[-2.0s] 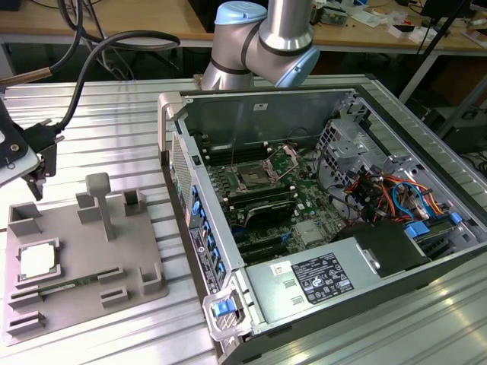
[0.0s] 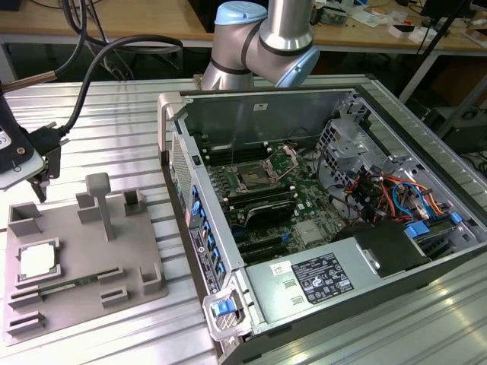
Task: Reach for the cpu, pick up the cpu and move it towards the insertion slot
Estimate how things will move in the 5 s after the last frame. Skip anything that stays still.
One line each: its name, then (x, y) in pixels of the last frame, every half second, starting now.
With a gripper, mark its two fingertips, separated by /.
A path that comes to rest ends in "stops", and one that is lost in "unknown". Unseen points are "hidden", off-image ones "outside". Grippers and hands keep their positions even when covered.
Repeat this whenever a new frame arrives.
gripper: (46, 203)/(1, 212) (46, 204)/(1, 213) (46, 204)/(1, 213) (48, 208)/(4, 217) (49, 210)/(6, 219) (50, 215)/(8, 224) (53, 228)/(10, 238) (53, 230)/(11, 240) stops

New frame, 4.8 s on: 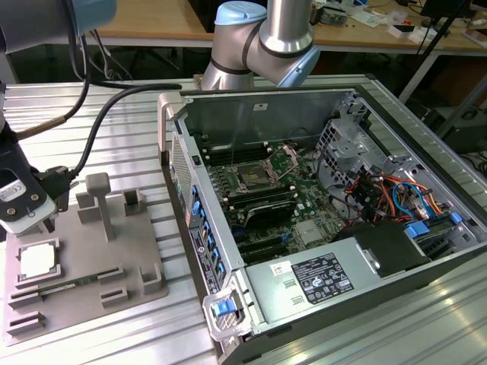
gripper: (54, 232)/(12, 242) (55, 233)/(13, 243) (55, 234)/(13, 244) (56, 235)/(14, 245) (56, 237)/(15, 247) (57, 239)/(16, 249) (57, 239)/(16, 249) (57, 239)/(16, 249) (58, 241)/(17, 251) (59, 245)/(18, 255) (59, 246)/(19, 256)

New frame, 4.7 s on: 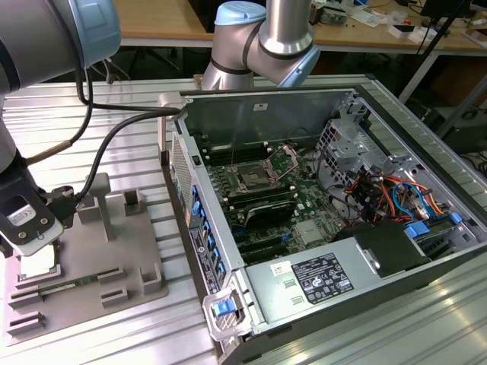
gripper: (59, 246)/(19, 256) (59, 246)/(19, 256) (61, 245)/(16, 256) (64, 244)/(13, 257) (63, 247)/(13, 259) (65, 248)/(10, 261) (65, 246)/(12, 260) (66, 249)/(13, 263) (67, 252)/(15, 266) (69, 255)/(17, 270) (70, 257)/(19, 271)

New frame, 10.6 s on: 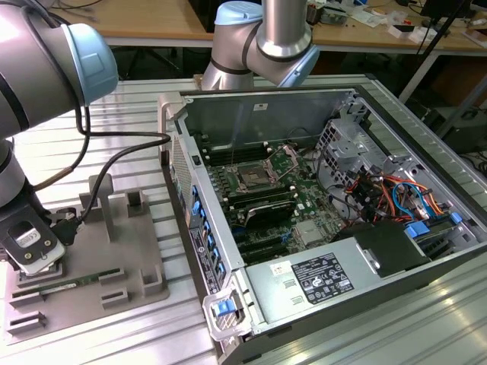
CPU in gray carrier: (39, 255) (38, 253) (37, 251) (37, 250) (37, 250) (37, 250) (37, 249) (37, 249) stops

